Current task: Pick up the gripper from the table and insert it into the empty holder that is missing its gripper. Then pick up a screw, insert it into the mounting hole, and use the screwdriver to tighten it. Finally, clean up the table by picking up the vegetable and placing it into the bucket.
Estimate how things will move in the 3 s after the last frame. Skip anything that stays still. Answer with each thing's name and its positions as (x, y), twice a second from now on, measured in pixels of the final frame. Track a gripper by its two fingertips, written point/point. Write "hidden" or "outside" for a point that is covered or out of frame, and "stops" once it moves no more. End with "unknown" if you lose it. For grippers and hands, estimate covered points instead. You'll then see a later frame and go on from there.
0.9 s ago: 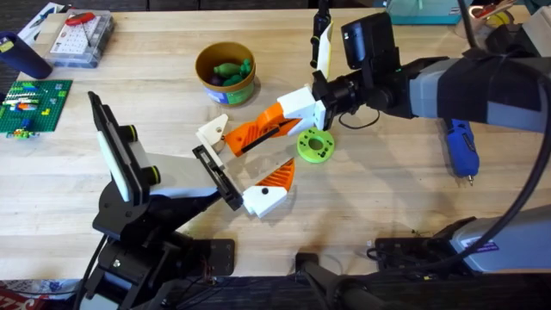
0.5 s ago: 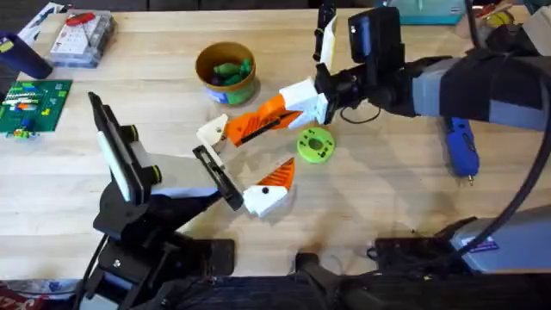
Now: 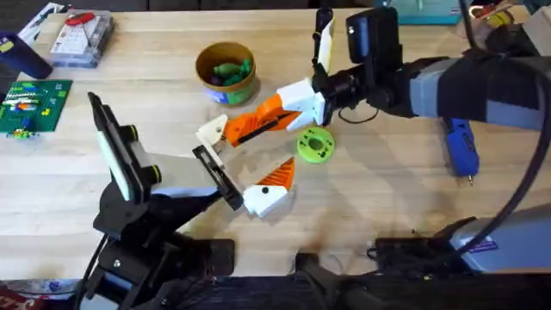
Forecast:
orange gripper finger: (251, 127) (236, 130) (234, 129) stops
right gripper: (234, 140)/(239, 144) (218, 143)/(224, 146) stops

